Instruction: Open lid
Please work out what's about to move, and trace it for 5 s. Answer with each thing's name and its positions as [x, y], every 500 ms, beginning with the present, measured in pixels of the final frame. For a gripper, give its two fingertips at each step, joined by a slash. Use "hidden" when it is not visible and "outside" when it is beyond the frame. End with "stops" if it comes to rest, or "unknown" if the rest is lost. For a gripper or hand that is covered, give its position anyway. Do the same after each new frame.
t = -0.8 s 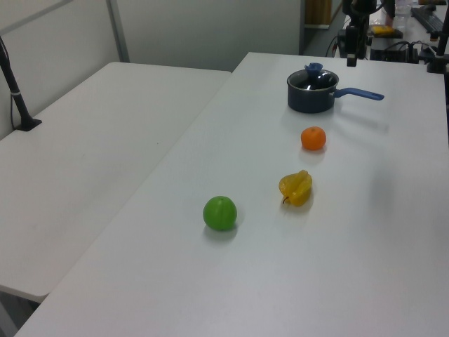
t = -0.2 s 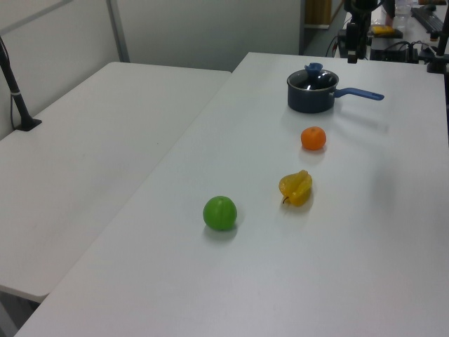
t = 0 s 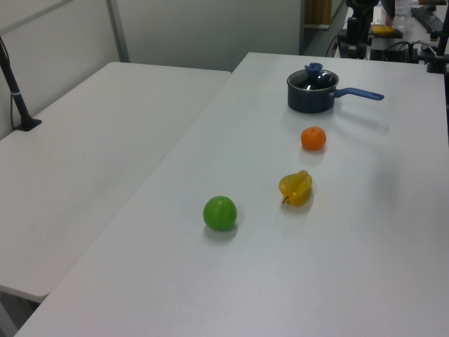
glass pot lid with blue knob: [313, 78] [313, 78] [313, 78] [313, 78] [313, 78] [313, 78] [313, 78] [313, 78] [307, 71] [293, 81] [276, 115]
gripper: [363, 44]/[353, 59] [359, 31]/[347, 44] [350, 37]/[335, 48] [338, 50]/[321, 59] [327, 59]/[311, 68] [323, 63]/[307, 72] [322, 64]/[306, 73] [319, 67]/[308, 74] [317, 60]/[306, 67] [298, 59]/[287, 66] [280, 103]/[269, 112]

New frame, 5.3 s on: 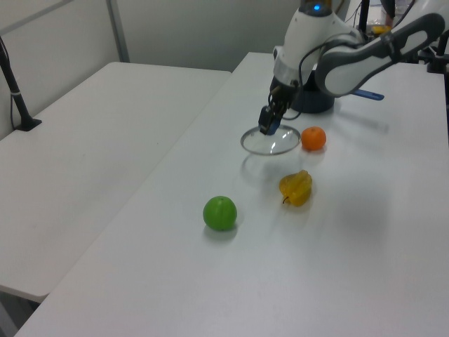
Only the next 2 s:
glass pot lid with blue knob: [270, 138] [264, 163] [261, 166] stops
gripper: [275, 123]/[264, 133] [268, 149]/[257, 160] [265, 152]/[255, 163] [267, 148]/[253, 164] [279, 110]/[264, 127]

